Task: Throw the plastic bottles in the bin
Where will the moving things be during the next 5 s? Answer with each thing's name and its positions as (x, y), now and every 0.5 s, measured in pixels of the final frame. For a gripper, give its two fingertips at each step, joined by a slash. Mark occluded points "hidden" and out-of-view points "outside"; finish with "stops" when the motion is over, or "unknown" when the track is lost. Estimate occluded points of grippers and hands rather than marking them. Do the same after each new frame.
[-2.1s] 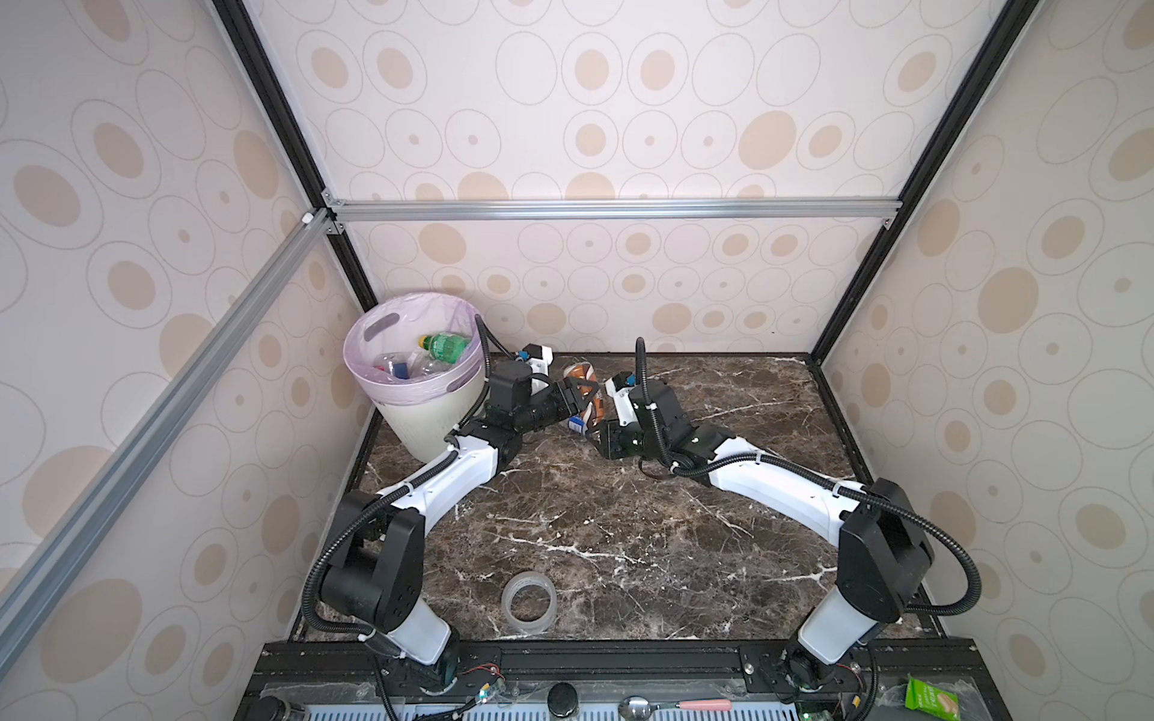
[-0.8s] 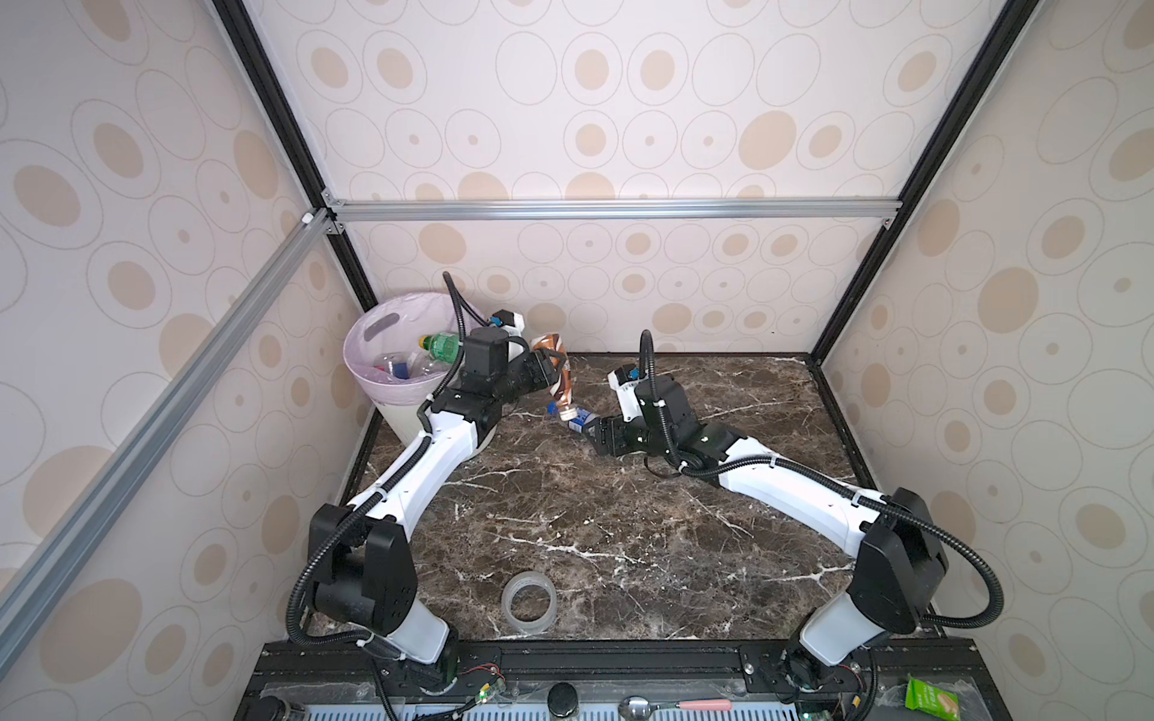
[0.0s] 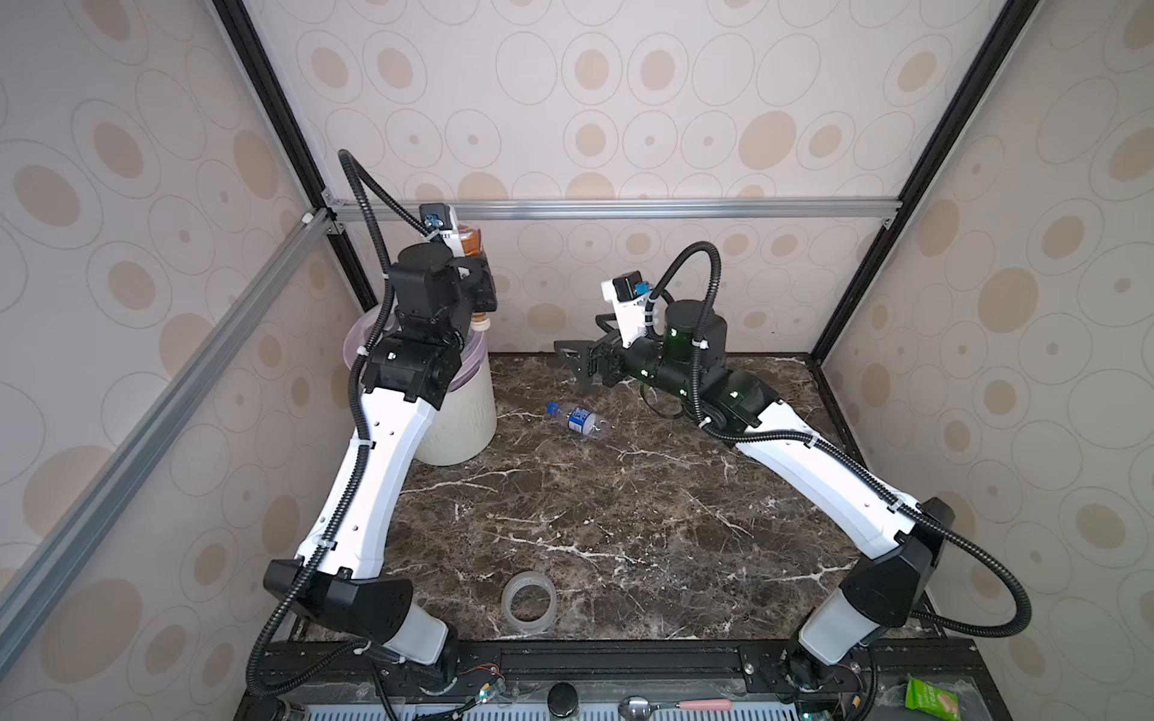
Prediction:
brown-labelled plastic bottle: (474, 279) (430, 275) hidden hidden (393, 368) stops
clear bottle with blue cap and label: (579, 420) (579, 420) (579, 420) (579, 420) (579, 420) (579, 420) (579, 420) (580, 421) (585, 426) (594, 420) (605, 410)
robot's left gripper: (452, 260)/(479, 257) (350, 211)/(387, 204) (380, 298)/(436, 287) (377, 272)/(438, 258) (474, 310)/(521, 299) (559, 387)/(594, 374) (557, 413)/(587, 396) (554, 418)/(582, 401) (551, 425)/(579, 407) (551, 426)/(578, 409) (560, 422)/(584, 402)
robot's right gripper: (557, 345)/(594, 321) (542, 339)/(577, 309) (539, 349)/(574, 320) (539, 353)/(575, 326) (575, 363)/(609, 348) (601, 410)/(633, 402) (584, 427)/(615, 418) (574, 433)/(599, 425) (583, 441)/(600, 435) (631, 447)/(650, 445) (622, 433)/(641, 429)

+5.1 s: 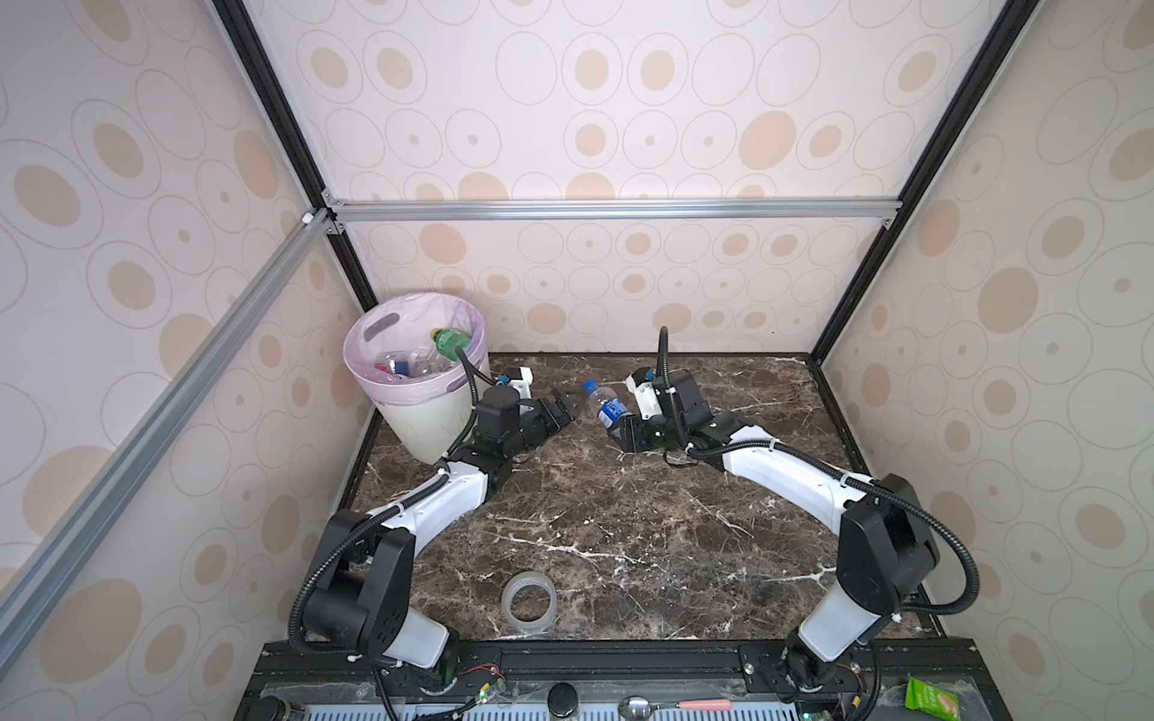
clear bottle with blue cap and label: (608, 407) (594, 407) (586, 400) (584, 400) (584, 398) (577, 402) (561, 373) (516, 328) (448, 293) (407, 243) hidden
robot's left gripper: (566, 416)/(587, 394) (578, 406)/(596, 384) (583, 403)/(596, 387) (585, 401)/(594, 388) (585, 398)/(596, 388) (575, 402)/(589, 393) (553, 367)/(574, 362) (505, 317)/(534, 313) (420, 271)/(456, 266) (365, 222)/(411, 215) (385, 300)/(438, 288)
robot's right gripper: (611, 431)/(631, 427) (592, 430)/(612, 427) (583, 425)/(601, 422) (582, 425)/(601, 422) (582, 426)/(606, 422) (596, 434)/(626, 426) (605, 436)/(642, 426) (580, 385)/(618, 373) (518, 369)/(550, 337) (506, 364)/(538, 328) (508, 371)/(541, 337)

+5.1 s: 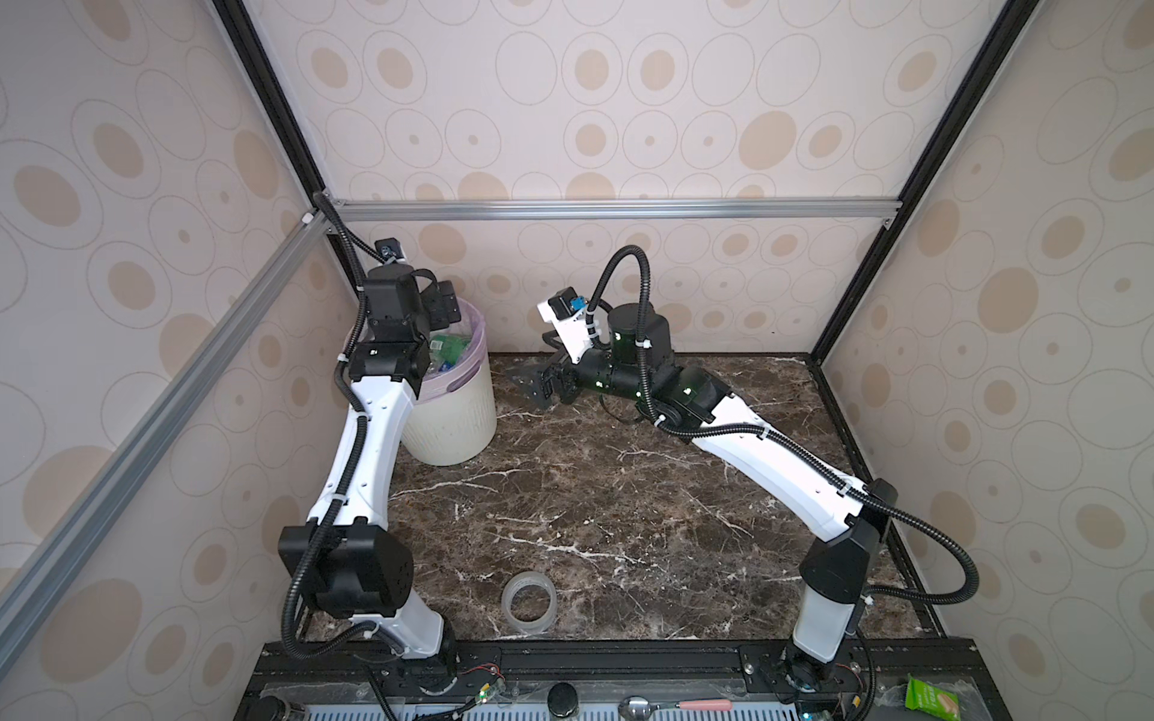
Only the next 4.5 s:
robot's left gripper: (387, 298)/(440, 286) (382, 284)/(437, 269) (414, 294)/(467, 283) (521, 329)/(569, 334) (519, 397)/(563, 407) (453, 433)/(498, 433) (426, 448)/(470, 441) (427, 461)/(473, 454) (429, 452)/(474, 445) (431, 451)/(476, 445)
robot's right gripper: (509, 372)/(542, 339) (512, 376)/(546, 345) (529, 375)/(564, 350) (626, 368)/(667, 358) (732, 412)/(779, 419) (751, 449)/(798, 455) (751, 446)/(797, 454) (758, 452)/(806, 463) (752, 436)/(798, 444) (746, 468)/(791, 474)

